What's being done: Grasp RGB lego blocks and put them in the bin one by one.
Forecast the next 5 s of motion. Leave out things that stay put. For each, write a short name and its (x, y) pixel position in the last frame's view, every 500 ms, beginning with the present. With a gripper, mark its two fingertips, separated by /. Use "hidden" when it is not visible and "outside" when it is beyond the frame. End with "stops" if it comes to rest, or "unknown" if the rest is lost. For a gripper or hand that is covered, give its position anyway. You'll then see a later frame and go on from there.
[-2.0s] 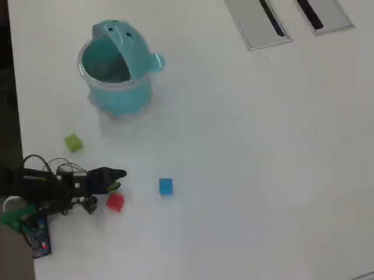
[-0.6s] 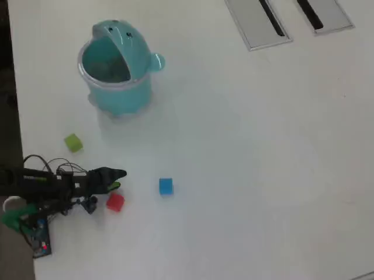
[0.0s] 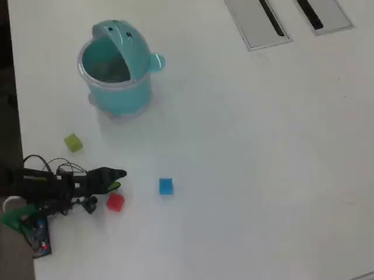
gripper: (125, 177)/(119, 183) (125, 176)/(119, 183) (126, 175)/(123, 184) (129, 175)/(127, 187) (134, 173)/(133, 186) (133, 187)/(132, 199) (121, 194)/(121, 205) (115, 195)/(115, 205) (112, 196)/(111, 206) (113, 190)/(112, 200) (123, 196)/(122, 204)

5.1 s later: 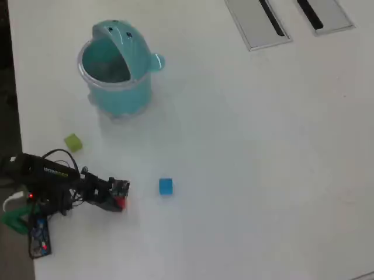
red lego block: (118, 201) (122, 177) (122, 148) (98, 101) (90, 63) (98, 57) hidden (110, 82) stops
gripper: (123, 198)/(122, 205) (127, 174)/(127, 181) (125, 145)/(128, 152) (101, 94)/(107, 99) (89, 56)/(96, 59) (99, 51)/(105, 52) (96, 51)/(105, 51) (84, 63)/(94, 64) (71, 100)/(81, 100) (66, 120)/(75, 118) (66, 130)/(75, 127)

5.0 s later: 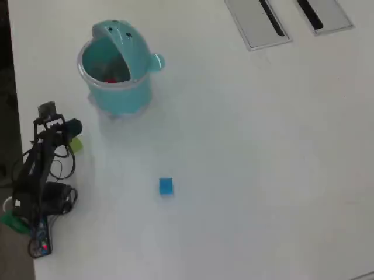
green lego block: (73, 143) (74, 144) (75, 145) (77, 146) (75, 138) (76, 126) (82, 100) (89, 75) (95, 54) hidden hidden
gripper: (66, 130)/(75, 127) (68, 144)/(76, 140) (68, 145)/(77, 141) (70, 145)/(78, 141) (72, 143)/(78, 141) (72, 129)/(79, 129) (63, 96)/(70, 96) (67, 59)/(75, 60) (96, 55)/(103, 56) (97, 65)/(108, 65) (106, 80)/(116, 82)

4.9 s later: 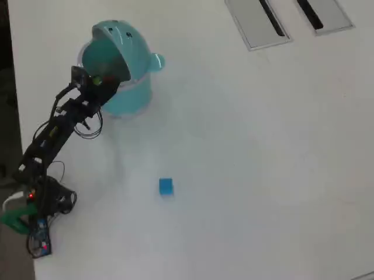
blue lego block: (166, 186) (166, 186) (166, 186) (166, 186) (166, 186) (166, 186) (166, 187) (160, 170) (154, 153) (136, 121) (99, 75)
gripper: (105, 75)/(116, 77) (116, 105)/(124, 111) (132, 131)/(137, 142) (140, 152)/(144, 163) (145, 166)/(147, 178) (159, 173)/(161, 185) (168, 182)/(169, 193) (170, 178)/(171, 184) (162, 149)/(164, 155) (140, 111)/(144, 117) (90, 63)/(97, 67)

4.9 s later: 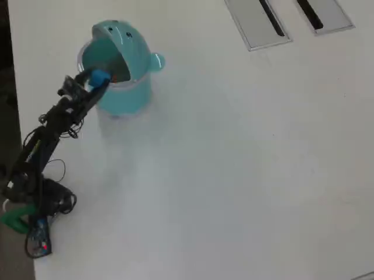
blue lego block: (99, 79) (99, 62) (116, 71) (123, 75) stops
gripper: (98, 71)/(105, 76) (97, 54)/(104, 57) (102, 54)/(111, 56) (97, 58)/(106, 62) (102, 62)/(112, 70) (110, 73)/(118, 83) (117, 90)/(123, 98) (128, 112)/(131, 119) (138, 137)/(140, 143) (133, 148)/(136, 154) (127, 152)/(129, 158)

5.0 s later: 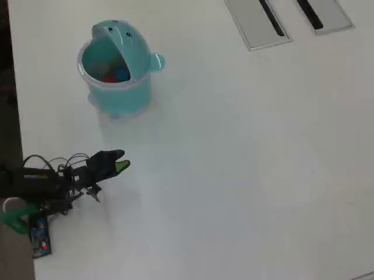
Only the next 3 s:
gripper: (127, 152)/(129, 158) (122, 155)/(124, 161) (120, 154)/(124, 161) (126, 164)/(124, 172) (124, 174)/(119, 180) stops

